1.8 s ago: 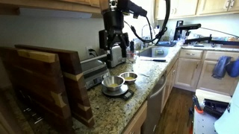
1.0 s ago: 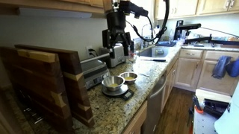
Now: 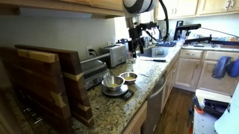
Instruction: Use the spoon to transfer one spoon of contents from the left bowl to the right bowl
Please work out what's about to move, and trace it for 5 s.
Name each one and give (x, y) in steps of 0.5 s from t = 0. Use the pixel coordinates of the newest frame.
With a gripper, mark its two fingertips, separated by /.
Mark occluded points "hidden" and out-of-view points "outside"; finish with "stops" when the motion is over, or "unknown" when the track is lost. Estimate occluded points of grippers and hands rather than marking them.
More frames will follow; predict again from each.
gripper: (142, 53)/(135, 57) (142, 54)/(135, 58) (143, 54)/(136, 57) (142, 56)/(136, 59) (141, 57)/(136, 60) (141, 64)/(136, 68) (139, 67)/(134, 71) (138, 69)/(135, 73) (137, 71)/(135, 73) (136, 72)/(136, 72) (136, 70)/(136, 70)

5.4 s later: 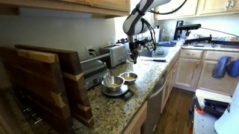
metal spoon: (138, 64) (139, 63) (139, 63) (140, 62) (139, 64) (138, 66) (136, 68) (135, 70) (134, 70) stops
gripper: (136, 63)/(135, 63) (138, 61)/(138, 62) (138, 63)/(138, 64) (138, 64)/(138, 64) (138, 66)/(138, 66) (138, 68)/(138, 69) (136, 69)/(136, 69) (135, 71)/(135, 71) (133, 72)/(133, 73) (132, 73)/(132, 73) (132, 75)/(132, 75)

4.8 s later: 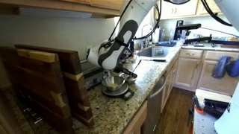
metal spoon: (133, 71) (133, 73) (133, 73) (132, 73) (132, 72) (132, 69) (130, 65) (127, 64) (123, 66) (120, 67) (120, 66)
gripper: (132, 74)/(132, 74) (131, 76)/(132, 76) (131, 75)/(131, 76) (131, 74)/(132, 74) (131, 74)/(131, 75) (132, 71)/(132, 71) (130, 66)/(131, 67) (126, 63)/(127, 63) (121, 66)/(121, 67) (117, 69)/(118, 70) (117, 68)/(118, 68)

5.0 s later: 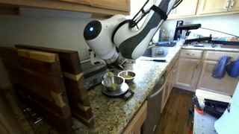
metal spoon: (120, 66) (120, 65) (119, 64) (118, 63) (121, 63) (123, 62) (129, 58) (137, 59) (140, 66) (138, 71) (137, 73)
gripper: (117, 68)/(118, 68) (117, 65)/(117, 66) (115, 64)/(116, 65) (115, 63)/(116, 64) (118, 64)/(118, 65) (122, 62)/(122, 63) (129, 58)/(129, 58) (136, 59)/(136, 60) (138, 65)/(138, 65) (136, 70)/(136, 71) (135, 71)/(134, 72)

